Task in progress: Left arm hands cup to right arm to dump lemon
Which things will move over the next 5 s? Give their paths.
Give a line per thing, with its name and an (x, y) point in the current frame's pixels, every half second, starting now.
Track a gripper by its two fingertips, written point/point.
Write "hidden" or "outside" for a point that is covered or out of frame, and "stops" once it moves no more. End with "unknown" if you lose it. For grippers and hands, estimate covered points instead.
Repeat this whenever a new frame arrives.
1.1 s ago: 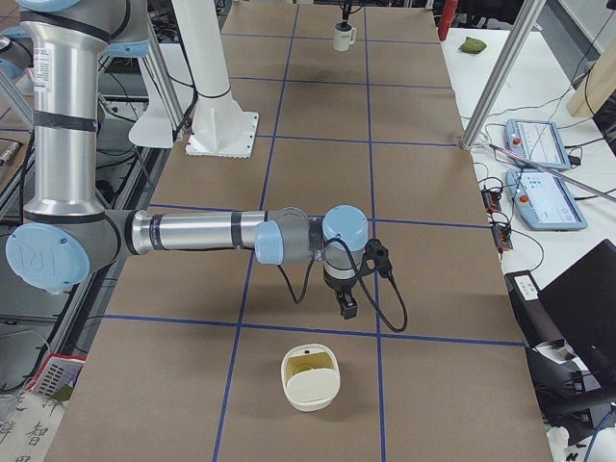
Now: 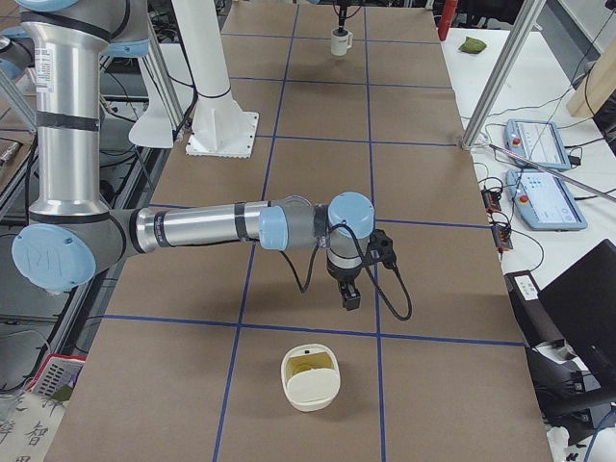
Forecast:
robot's left gripper: (340, 36)/(340, 36) (339, 40)/(339, 40) (337, 44)/(337, 44) (336, 44)/(336, 45) (337, 41)/(336, 45) (343, 27)/(340, 34) (348, 2)/(344, 9) outside/(344, 1) outside outside outside
robot's right gripper: (335, 273)/(347, 304) (336, 271)/(347, 303) (336, 271)/(347, 303) (335, 271)/(347, 302) (337, 270)/(349, 301) (349, 262)/(359, 295) (350, 263)/(358, 297) (347, 267)/(353, 301) (347, 268)/(351, 302) (345, 269)/(349, 304) (344, 279)/(347, 313)

